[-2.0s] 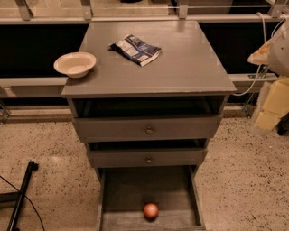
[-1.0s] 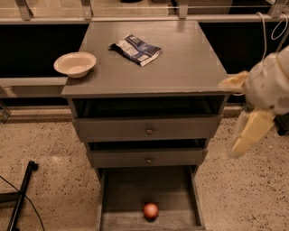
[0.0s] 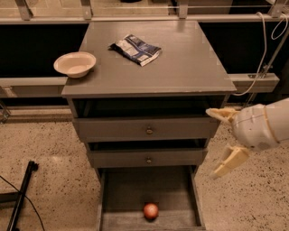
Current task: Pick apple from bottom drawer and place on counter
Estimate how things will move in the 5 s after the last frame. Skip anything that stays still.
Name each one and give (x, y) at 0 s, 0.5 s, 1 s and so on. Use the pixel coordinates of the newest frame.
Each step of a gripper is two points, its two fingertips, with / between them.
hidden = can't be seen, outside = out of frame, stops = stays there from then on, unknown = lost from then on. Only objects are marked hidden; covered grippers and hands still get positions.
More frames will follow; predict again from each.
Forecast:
white gripper with yellow fingers: (206, 111)/(213, 177) (194, 125)/(198, 185) (182, 139)/(182, 194) (170, 151)/(175, 202) (163, 165)/(171, 213) (160, 172)/(169, 218) (158, 170)/(166, 214) (153, 170)/(158, 212) (149, 177)/(152, 216) (146, 183)/(150, 221) (145, 190)/(148, 222)

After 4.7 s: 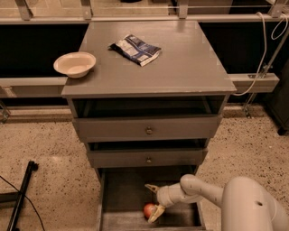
red apple: (151, 211) (151, 211) (150, 210) (150, 209) (154, 209) (169, 204) (185, 194) (200, 178) (214, 156) (206, 146) (198, 137)
white gripper with yellow fingers: (145, 185)/(149, 222) (146, 193)/(148, 222) (144, 200)/(145, 219) (145, 201)/(146, 218) (148, 201)/(150, 218) (163, 194)/(167, 216) (177, 183)/(182, 207) (191, 167)/(198, 192) (203, 145)/(216, 171) (193, 136)/(206, 162) (184, 127)/(196, 153)

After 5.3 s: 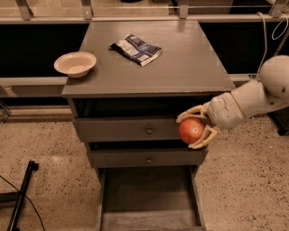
red apple: (192, 130) (179, 110) (175, 97) (173, 91) (166, 86) (160, 80) (159, 70) (171, 63) (179, 63) (182, 66) (184, 69)
white gripper with yellow fingers: (177, 120)/(189, 147) (164, 102)/(177, 125) (162, 91)/(173, 110) (161, 85)/(171, 103) (153, 80)/(163, 99) (147, 73)/(158, 92) (145, 64)/(155, 83) (160, 55)/(163, 72) (172, 56)/(168, 69) (175, 60)/(171, 71) (177, 62)/(172, 73)

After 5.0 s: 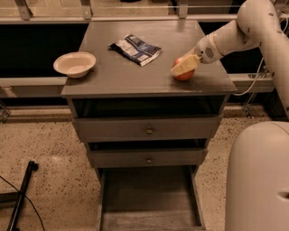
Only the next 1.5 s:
white gripper with yellow fingers: (177, 62)/(172, 73) (181, 57)/(172, 72) (186, 51)/(174, 74) (190, 47)/(176, 74)

